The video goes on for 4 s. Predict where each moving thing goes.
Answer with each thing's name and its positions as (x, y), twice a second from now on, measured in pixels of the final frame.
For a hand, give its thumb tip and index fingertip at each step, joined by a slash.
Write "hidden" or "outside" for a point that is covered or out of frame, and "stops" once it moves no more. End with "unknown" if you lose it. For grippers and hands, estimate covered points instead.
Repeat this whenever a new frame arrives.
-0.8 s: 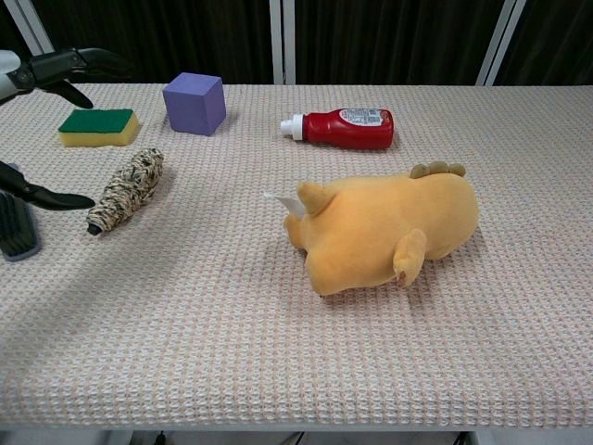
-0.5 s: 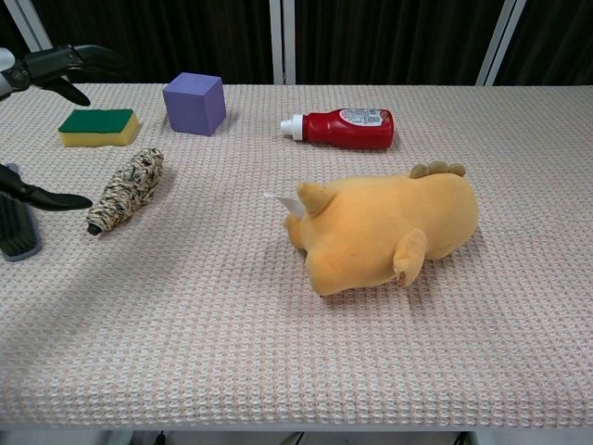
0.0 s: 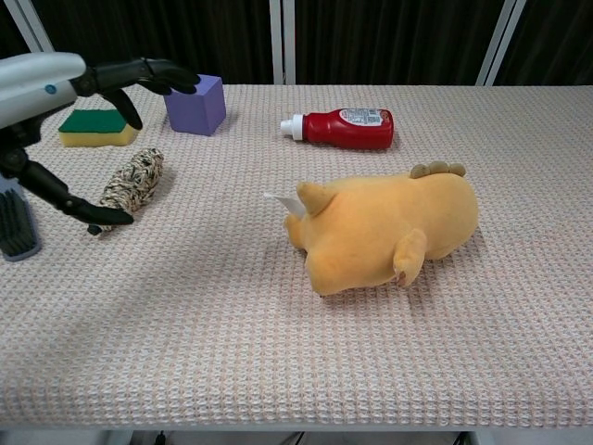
five-fingered robot hand: (132, 220)/(198, 81) (251, 222)/(308, 144) (294, 216)/(333, 172) (309, 213)/(323, 196) (305, 213)/(350, 162) (303, 211)/(349, 160) (305, 206)/(319, 187) (305, 204)/(311, 186) (211, 160)/(249, 57)

